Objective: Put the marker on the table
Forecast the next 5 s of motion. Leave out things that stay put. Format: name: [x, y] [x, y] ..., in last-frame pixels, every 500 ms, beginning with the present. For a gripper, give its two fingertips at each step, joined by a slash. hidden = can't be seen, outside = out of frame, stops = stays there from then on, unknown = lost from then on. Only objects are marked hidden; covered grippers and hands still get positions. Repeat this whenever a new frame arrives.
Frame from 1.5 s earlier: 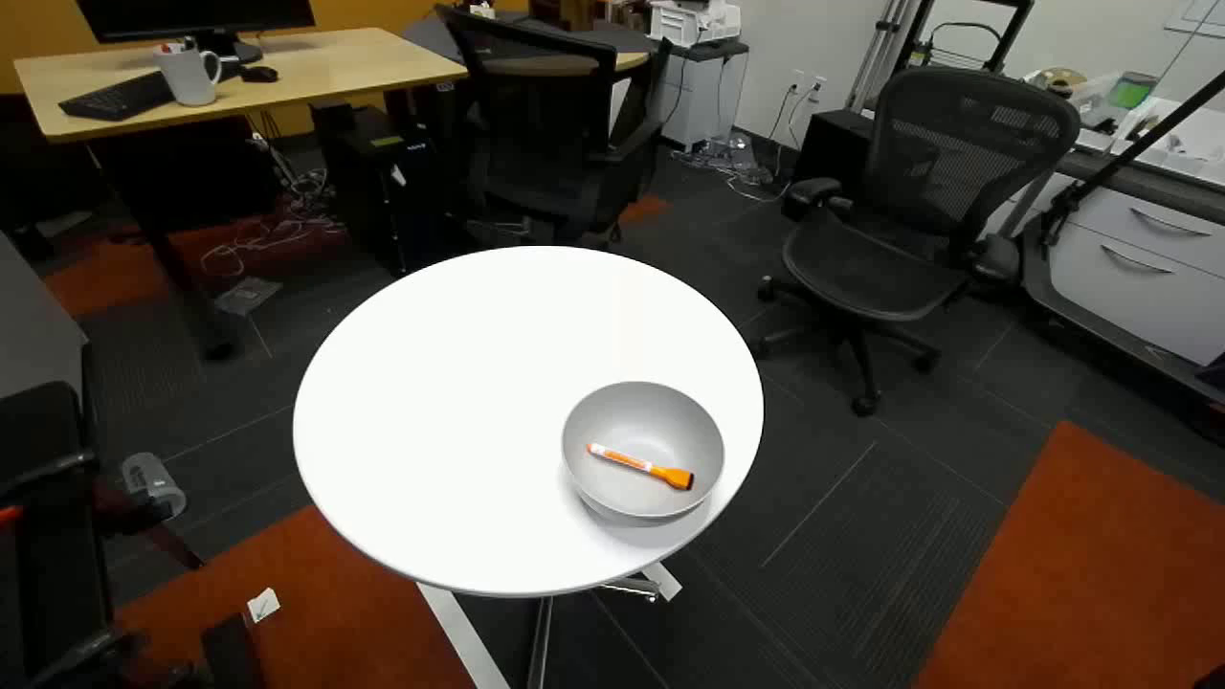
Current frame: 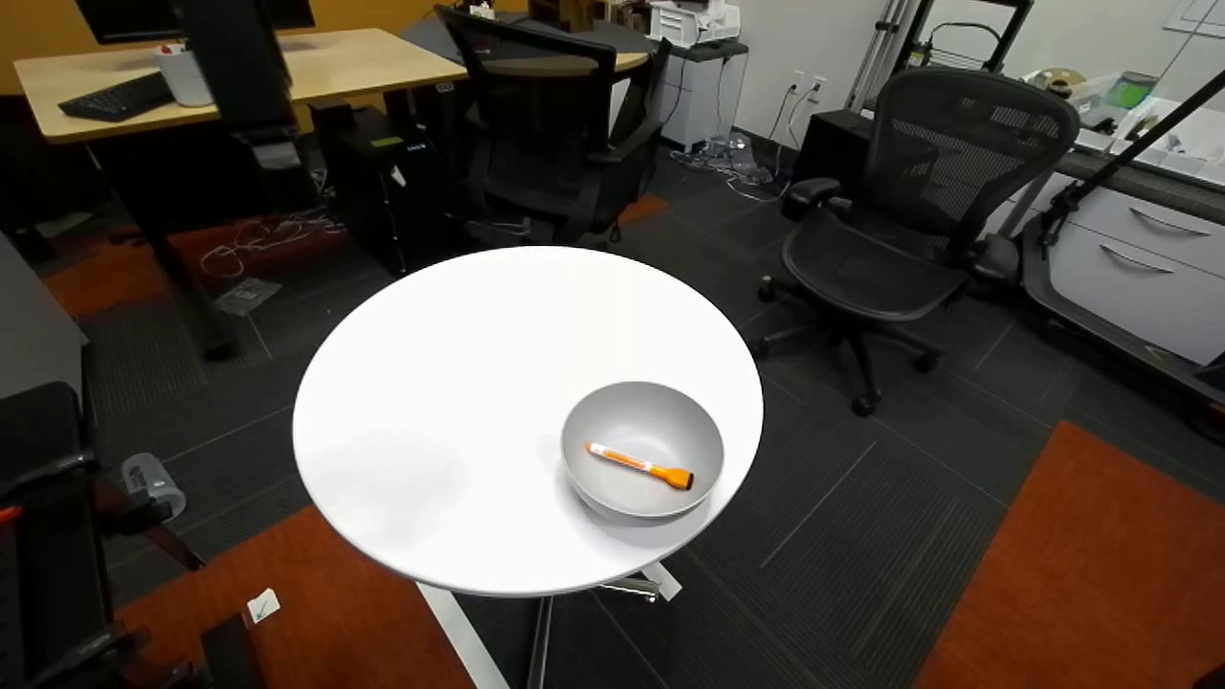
gripper: [315, 206]/[302, 164] [476, 284]/[468, 222] [551, 350]/[555, 281] [578, 398]/[588, 332] [578, 398]/[587, 333] [606, 416]/[613, 350] [633, 448]/[642, 382] [639, 475]/[650, 410] [626, 490]/[644, 430] [625, 495]/[641, 455] [636, 478]/[640, 471]

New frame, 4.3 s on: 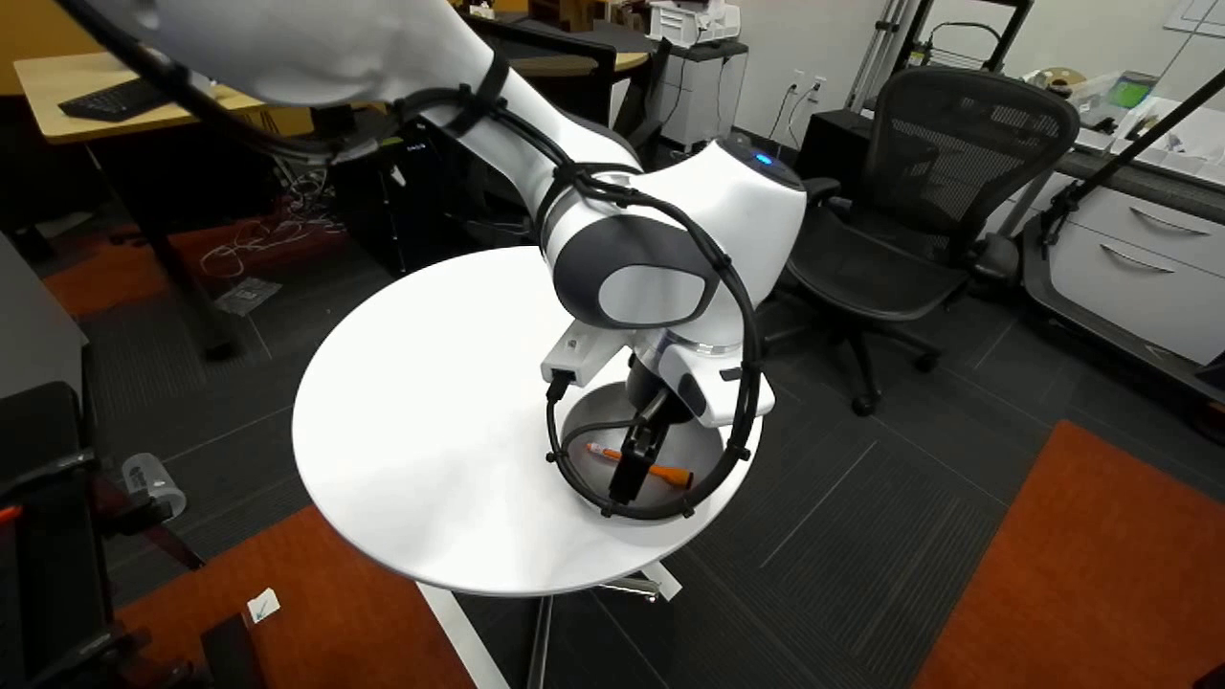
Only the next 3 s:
orange marker: [641, 465] [646, 463] [651, 461] [646, 393] [591, 324] [526, 274] [501, 293]
gripper: [621, 498]/[642, 442] [631, 484]/[641, 462] [645, 469]/[648, 462] [650, 403]/[652, 396] [596, 332]/[597, 326] [528, 278]/[526, 274] [498, 271]/[494, 267]

